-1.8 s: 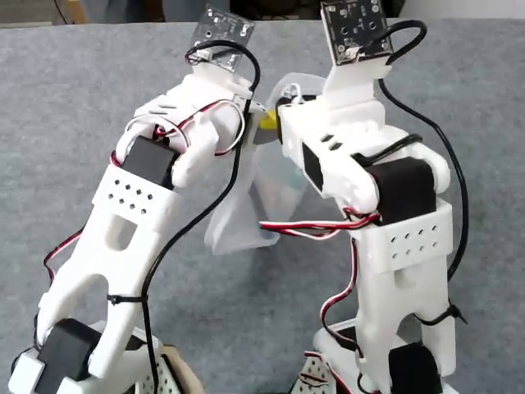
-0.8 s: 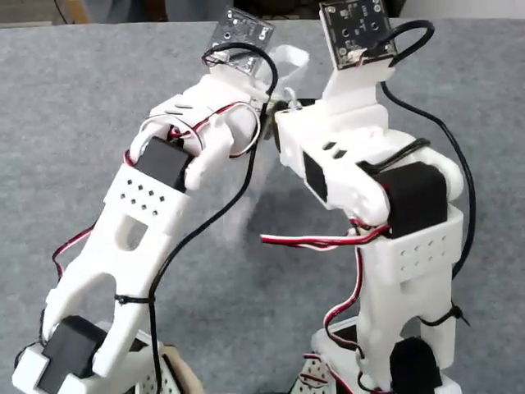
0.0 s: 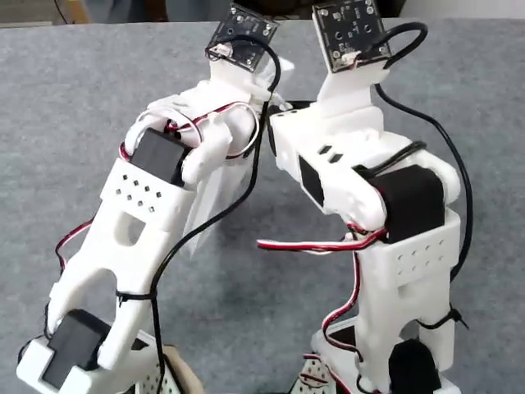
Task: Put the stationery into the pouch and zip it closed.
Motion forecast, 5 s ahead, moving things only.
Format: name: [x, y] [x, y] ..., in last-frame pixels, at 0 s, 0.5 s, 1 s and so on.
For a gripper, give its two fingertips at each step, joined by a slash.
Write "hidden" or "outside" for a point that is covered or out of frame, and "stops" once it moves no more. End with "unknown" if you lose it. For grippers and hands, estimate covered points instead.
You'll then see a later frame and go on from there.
translucent white mesh zipper pouch: [230, 154] [208, 167] [210, 169] [210, 166] [229, 165] [288, 147] [281, 147] [292, 160] [298, 160] [313, 155] [320, 158]
left gripper: [258, 103]/[266, 108] [244, 109]/[252, 114] [244, 113]/[251, 118] [240, 122]/[249, 128] [234, 131]/[252, 142] [206, 122]/[263, 153] [201, 119]/[266, 154] [199, 117]/[285, 158] [191, 113]/[293, 156] [182, 110]/[288, 149] [174, 109]/[279, 148]
right gripper: [274, 106]/[285, 103] [299, 104]/[309, 100] [307, 106]/[317, 102] [319, 84]/[330, 79] [326, 91]/[337, 86] [335, 102]/[345, 99] [317, 105]/[327, 101] [304, 108]/[315, 104] [314, 98]/[326, 94] [335, 89]/[347, 86] [315, 91]/[326, 88]

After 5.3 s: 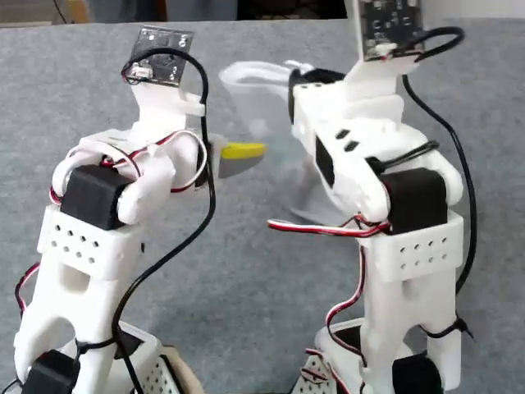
translucent white mesh zipper pouch: [294, 149] [286, 149] [256, 154] [256, 185] [259, 214] [251, 208] [249, 204] [250, 204] [251, 202] [252, 198] [251, 192]
left gripper: [162, 108]/[266, 147] [160, 111]/[262, 151] [143, 107]/[247, 146] [142, 107]/[244, 145] [144, 107]/[244, 146] [145, 108]/[242, 148] [146, 114]/[240, 156] [148, 110]/[256, 154] [159, 108]/[266, 150] [174, 107]/[272, 144] [194, 106]/[277, 141]
right gripper: [295, 72]/[307, 71] [306, 98]/[317, 95] [249, 121]/[261, 117] [247, 135]/[259, 129] [255, 146]/[267, 138] [250, 146]/[260, 139] [252, 125]/[262, 120] [256, 120]/[266, 115] stops

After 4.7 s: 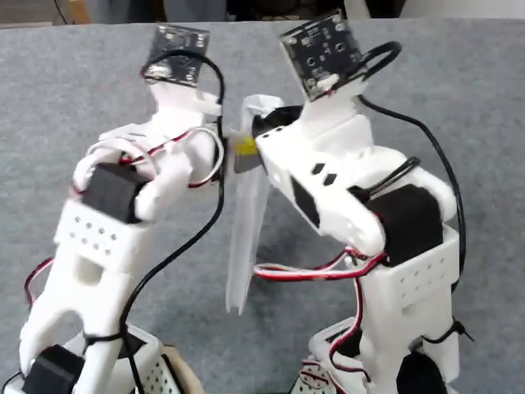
translucent white mesh zipper pouch: [252, 197] [250, 189] [238, 179] [227, 163] [217, 171] [206, 179] [207, 174] [202, 167] [194, 163] stops
left gripper: [180, 107]/[275, 141] [203, 105]/[279, 141] [228, 102]/[262, 125] [237, 113]/[249, 120] [239, 116]/[250, 122] [241, 119]/[251, 125] [228, 114]/[238, 119] [206, 107]/[216, 110] [193, 99]/[203, 103] stops
right gripper: [258, 118]/[268, 112] [257, 119]/[268, 113] [256, 121]/[267, 116] [254, 123]/[266, 118] [271, 116]/[282, 110] [288, 109]/[298, 102] [318, 105]/[327, 99] [351, 107]/[360, 103] [356, 120]/[366, 117] [276, 148]/[287, 143] [256, 123]/[277, 114]

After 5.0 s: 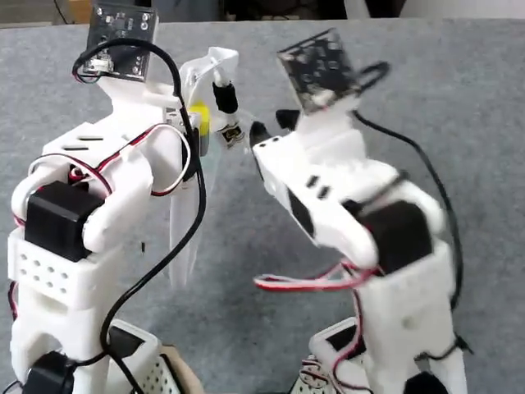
translucent white mesh zipper pouch: [195, 164] [197, 171] [201, 178] [199, 182] [201, 184] [203, 189] [196, 198] [189, 207] [184, 208] [180, 209] [177, 210]
left gripper: [191, 100]/[201, 103] [196, 107]/[206, 110] [200, 114]/[210, 118] [194, 123]/[204, 126] [194, 123]/[204, 126] [194, 126]/[204, 129] [195, 129]/[206, 133] [197, 133]/[208, 136] [196, 142]/[206, 146] [196, 151]/[205, 156] [195, 157]/[204, 164]
right gripper: [256, 123]/[277, 114] [234, 131]/[257, 114] [231, 128]/[252, 113] [230, 112]/[249, 99] [229, 109]/[248, 96] [226, 104]/[239, 94] [235, 96]/[246, 85] [245, 89]/[253, 76] [249, 113]/[259, 101] [253, 138]/[264, 126] [255, 159]/[268, 146]

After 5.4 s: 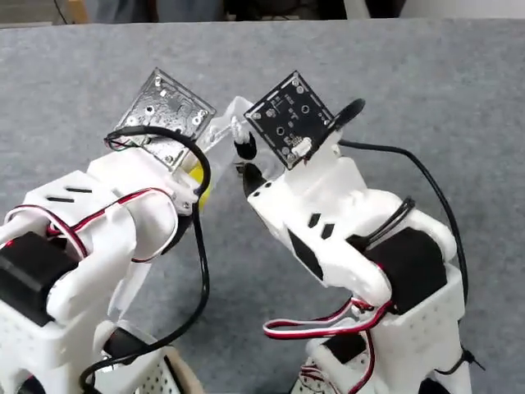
translucent white mesh zipper pouch: [179, 209] [185, 205] [183, 206] [181, 208] [179, 207] [174, 202] [172, 195] [172, 197] [171, 190] [170, 182] [170, 179]
left gripper: [194, 154]/[203, 161] [197, 149]/[207, 155] [195, 151]/[205, 156] [193, 152]/[204, 157] [185, 152]/[197, 157] [168, 150]/[184, 154] [157, 149]/[175, 151] [160, 147]/[177, 150] [165, 134]/[179, 138] [170, 122]/[182, 125] [170, 116]/[181, 120]
right gripper: [249, 164]/[266, 147] [231, 158]/[250, 140] [236, 146]/[251, 131] [241, 134]/[252, 122] [258, 126]/[266, 117] [291, 124]/[300, 117] [331, 112]/[340, 107] [304, 127]/[313, 121] [276, 146]/[289, 134] [248, 164]/[266, 147] [229, 158]/[245, 143]

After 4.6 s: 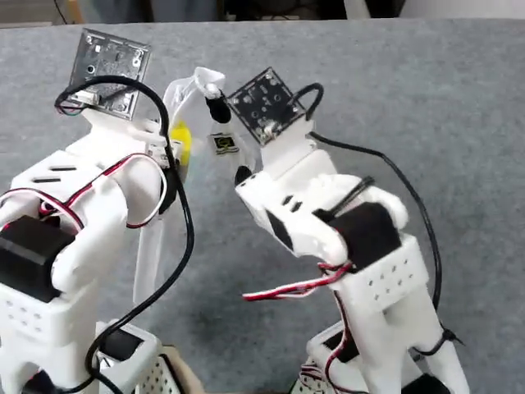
translucent white mesh zipper pouch: [170, 181] [171, 179] [172, 184] [177, 204] [185, 218] [196, 220] [200, 214] [217, 192] [249, 190] stops
left gripper: [171, 119]/[182, 122] [170, 116]/[180, 119] [172, 121]/[183, 125] [182, 141]/[193, 146] [189, 156]/[201, 162] [193, 164]/[206, 169] [193, 160]/[208, 165] [181, 142]/[210, 149] [170, 139]/[213, 151] [129, 137]/[154, 143] [96, 138]/[107, 140]
right gripper: [242, 167]/[261, 149] [226, 156]/[241, 141] [255, 135]/[264, 129] [291, 108]/[301, 100] [318, 93]/[329, 84] [333, 96]/[343, 90] [344, 98]/[353, 94] [364, 99]/[373, 95] [375, 105]/[385, 101] [381, 106]/[392, 102] [387, 112]/[399, 108]

